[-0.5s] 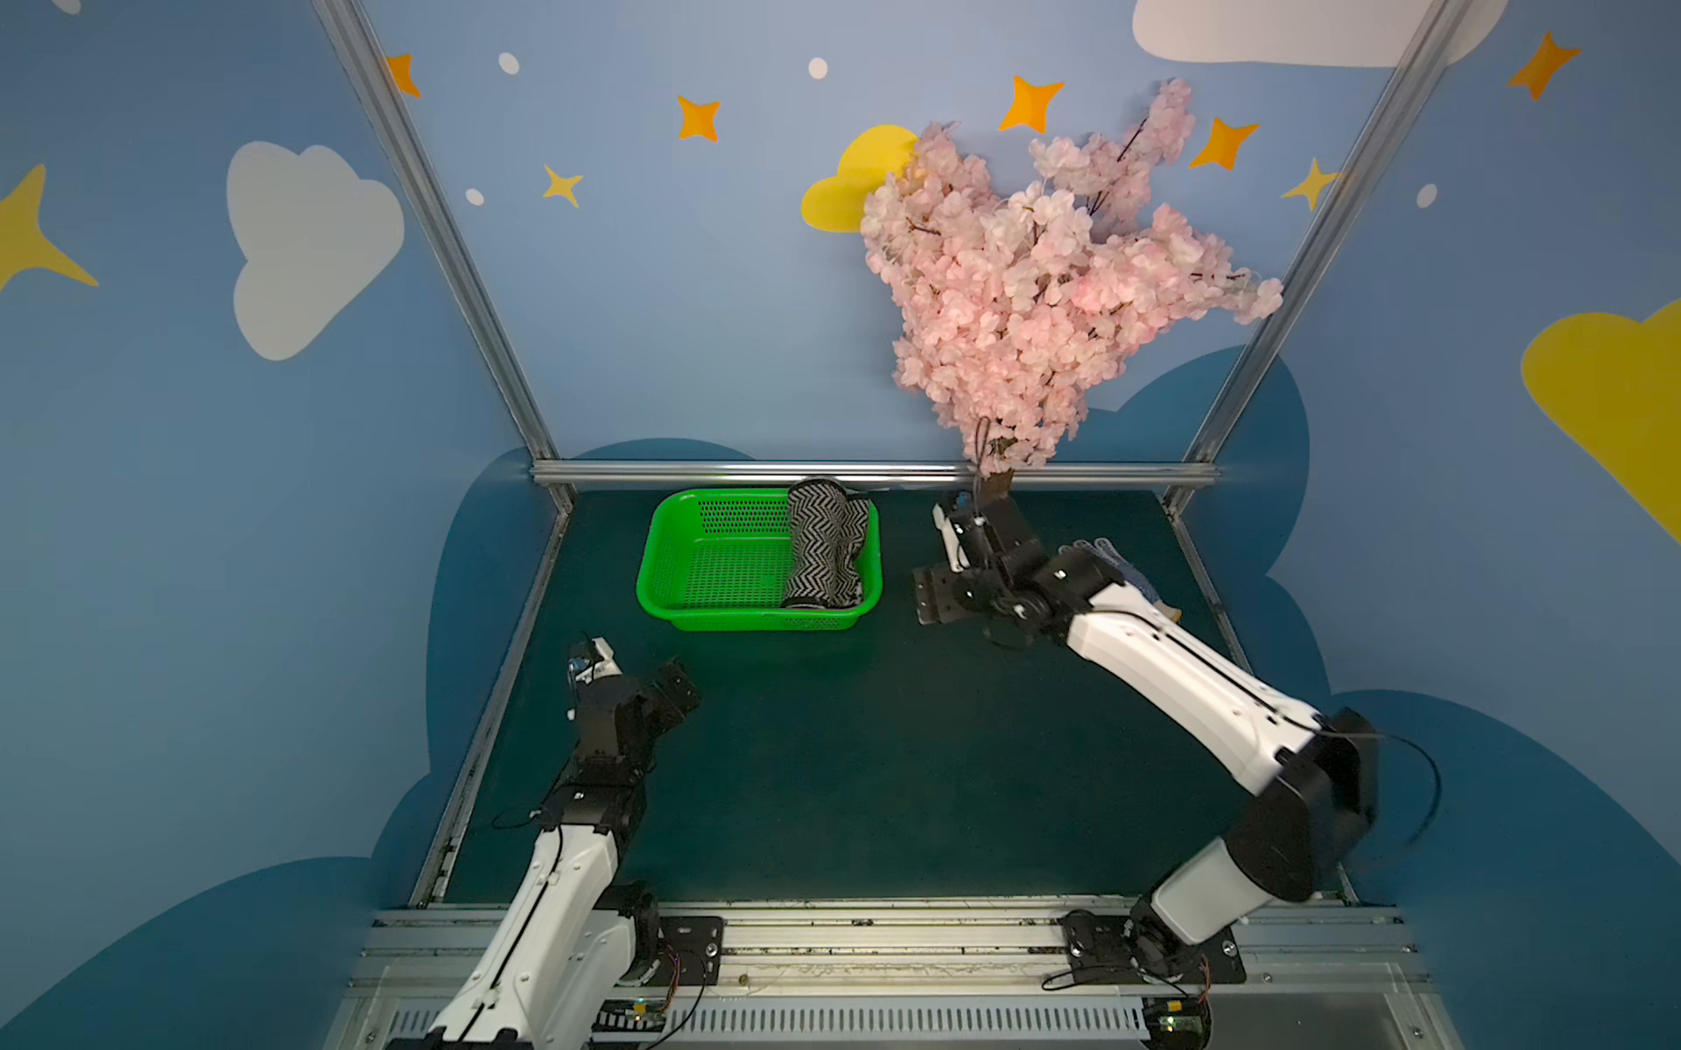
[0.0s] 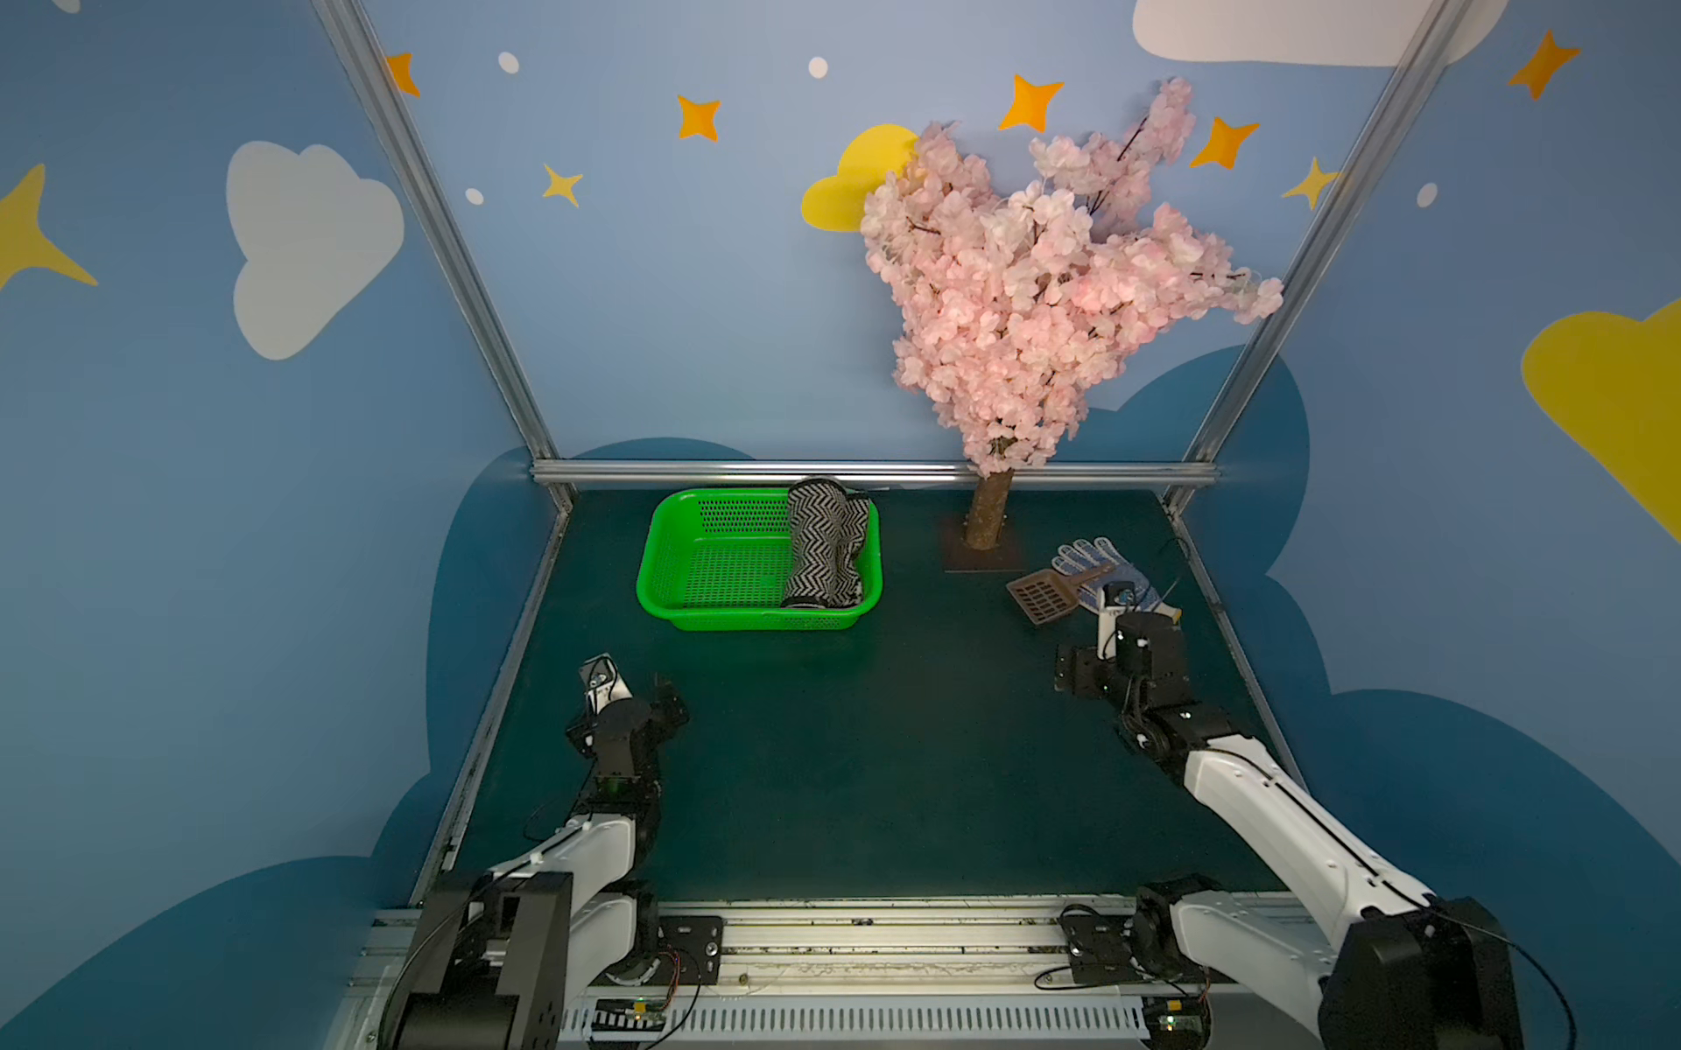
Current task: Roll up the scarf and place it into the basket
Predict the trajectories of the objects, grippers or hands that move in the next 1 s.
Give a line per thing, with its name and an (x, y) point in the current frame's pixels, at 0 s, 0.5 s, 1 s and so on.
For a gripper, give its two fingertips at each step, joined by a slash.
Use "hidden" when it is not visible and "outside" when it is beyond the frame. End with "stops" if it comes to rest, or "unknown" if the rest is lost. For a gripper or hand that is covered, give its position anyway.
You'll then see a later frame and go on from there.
left gripper: (586, 664)/(607, 654) (643, 627)/(662, 622) (651, 604)/(672, 598)
right gripper: (1103, 588)/(1129, 585) (1135, 612)/(1158, 617) (1116, 598)/(1140, 601)

